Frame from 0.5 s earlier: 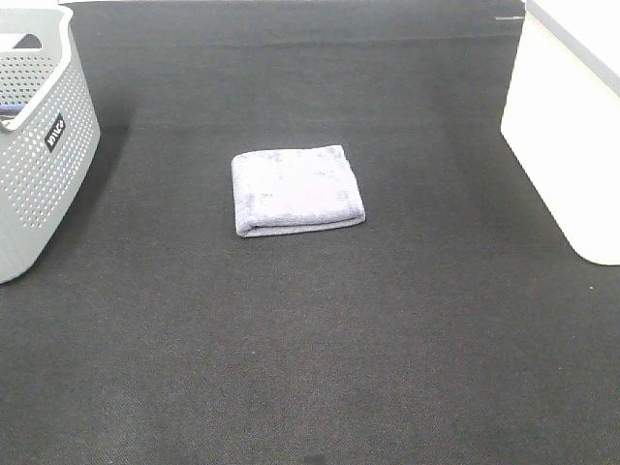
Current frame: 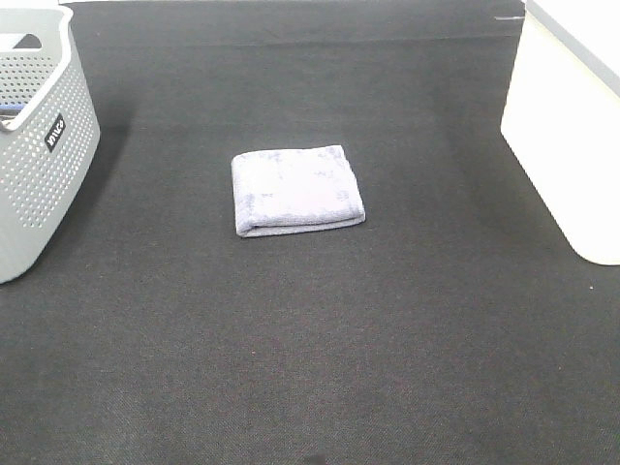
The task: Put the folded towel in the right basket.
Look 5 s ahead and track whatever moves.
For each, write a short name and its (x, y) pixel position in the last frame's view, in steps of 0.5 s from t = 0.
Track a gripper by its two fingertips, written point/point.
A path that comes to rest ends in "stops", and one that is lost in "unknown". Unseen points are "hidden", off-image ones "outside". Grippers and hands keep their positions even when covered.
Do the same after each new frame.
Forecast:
black robot gripper: outside outside outside outside outside outside outside outside outside (393, 87)/(441, 91) (379, 111)/(423, 119)

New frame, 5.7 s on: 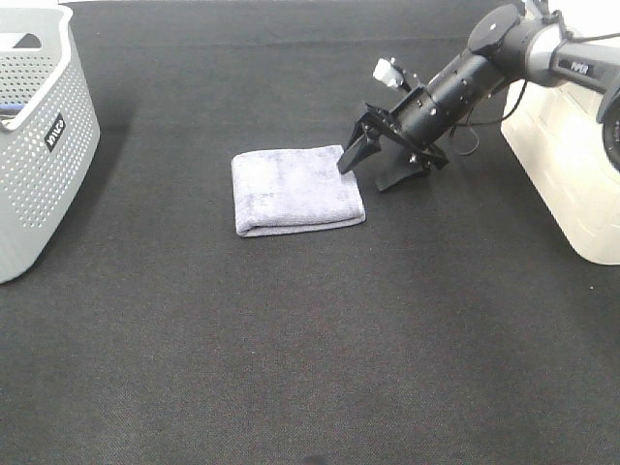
folded lavender towel: (296, 191) (296, 190) (316, 156) (365, 70) (506, 8) hidden hidden hidden hidden hidden hidden
black robot gripper: (342, 172)/(379, 189) (337, 183)/(356, 191) (345, 142)/(353, 144) (373, 22)/(380, 26) outside outside outside outside outside outside outside

